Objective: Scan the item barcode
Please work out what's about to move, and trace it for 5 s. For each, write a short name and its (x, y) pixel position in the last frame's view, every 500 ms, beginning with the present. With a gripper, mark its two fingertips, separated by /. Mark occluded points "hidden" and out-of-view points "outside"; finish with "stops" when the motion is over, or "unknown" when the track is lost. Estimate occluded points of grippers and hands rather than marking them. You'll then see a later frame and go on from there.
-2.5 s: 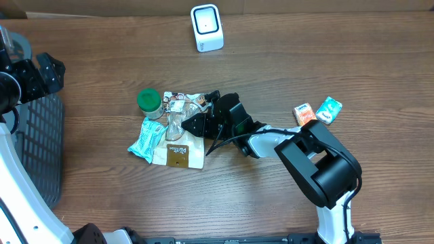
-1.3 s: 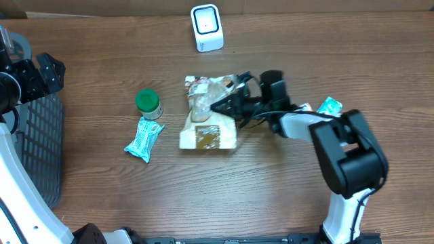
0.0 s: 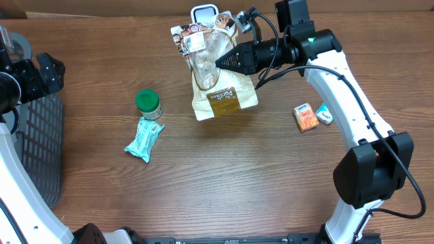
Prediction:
beige and brown snack pouch: (214, 66) hidden (221, 22) (226, 22) (229, 22) (229, 28) (256, 57) (284, 86) (311, 115) (314, 114) (315, 114)
robot's right gripper: (218, 64)/(218, 64) (227, 46)/(227, 46) (222, 1)/(222, 1) (227, 21)/(227, 21) (230, 21)/(230, 21) (231, 29)/(231, 28) (232, 72)/(232, 72) (301, 95)/(301, 95) (314, 111)/(330, 123) (317, 94)/(340, 109) (288, 83)/(318, 93)

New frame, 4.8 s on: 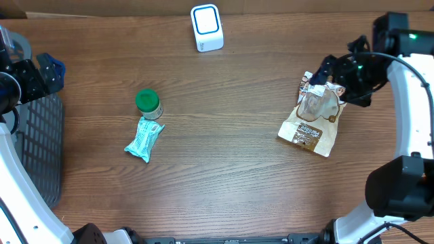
teal wipes packet: (144, 139) (144, 139) (144, 139) (144, 139) (144, 139) (144, 139) (144, 139) (149, 138) (187, 131) (204, 121) (205, 119)
robot's right gripper: (308, 84)/(337, 98) (253, 83)/(283, 86) (215, 91)/(245, 87) (181, 108)/(209, 101) (139, 135)/(164, 120) (137, 141)/(162, 126) (140, 152)/(155, 142) (152, 150)/(153, 149) (199, 143)/(199, 142) (217, 119)/(227, 113) (208, 115)/(208, 115)

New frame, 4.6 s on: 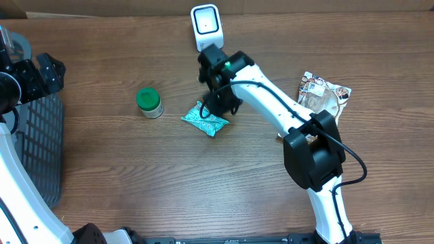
teal wipes packet: (205, 119) (205, 119) (209, 122) (204, 116) (206, 116) (196, 116) (195, 119) (225, 87) hidden hidden hidden
robot's right gripper: (213, 110)/(220, 106) (210, 122)/(210, 122) (193, 126)/(215, 123) (200, 129)/(214, 116) (220, 109)/(241, 111) (200, 119)/(213, 124) (204, 120)/(205, 120) (236, 87)/(237, 87) (254, 80)/(255, 80) (248, 65)/(249, 65) outside

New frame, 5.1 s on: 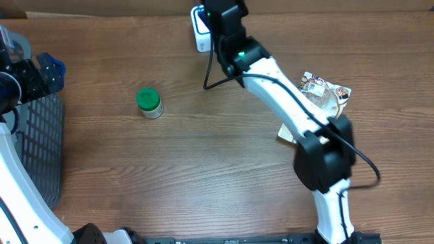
teal wipes packet: hidden hidden (212, 4) (210, 9) (197, 23) (223, 51) (300, 93) (332, 102) (338, 103) hidden (338, 103)
robot's right gripper: outside outside (217, 3)/(218, 2) (218, 4)/(218, 4) (218, 10)/(218, 9) (236, 64)/(237, 63) (323, 96)/(324, 96) (334, 94)/(349, 106) (277, 78)/(292, 84) (184, 74)/(211, 69) (144, 103)/(166, 83)

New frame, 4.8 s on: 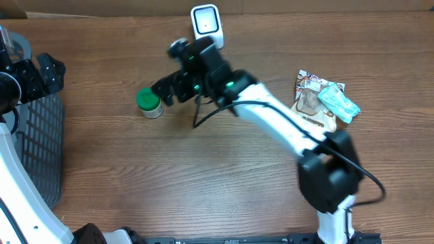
green-lidded jar: (149, 102) (149, 102) (147, 105) (147, 105) (155, 99) hidden hidden hidden hidden (217, 85) (217, 85)
robot's right gripper: (153, 92)/(177, 77) (137, 99)/(159, 77) (136, 111)/(156, 90) (138, 108)/(154, 92) (142, 104)/(157, 91) (184, 95)/(203, 85) (208, 112)/(230, 109) (205, 110)/(224, 115) (195, 89)/(226, 85) (203, 82)/(227, 61) (200, 88)/(218, 66)

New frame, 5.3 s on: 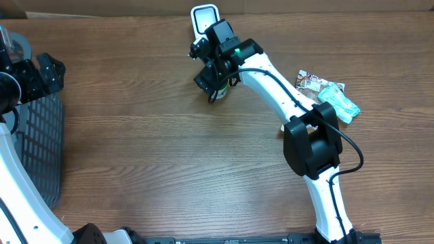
green-lidded jar: (217, 85) (218, 85) (220, 96) (225, 108) (229, 110) (229, 110) (229, 112) (227, 105) (225, 91) (223, 78) (210, 43)
robot's right gripper: (202, 85)/(220, 65) (208, 84)/(221, 71) (213, 90)/(231, 87) (214, 102)/(238, 107) (213, 106)/(243, 106) (218, 108)/(244, 104) (221, 108)/(240, 105) (213, 98)/(230, 96) (229, 81)/(234, 75) (228, 79)/(232, 70) (208, 46)/(223, 30)

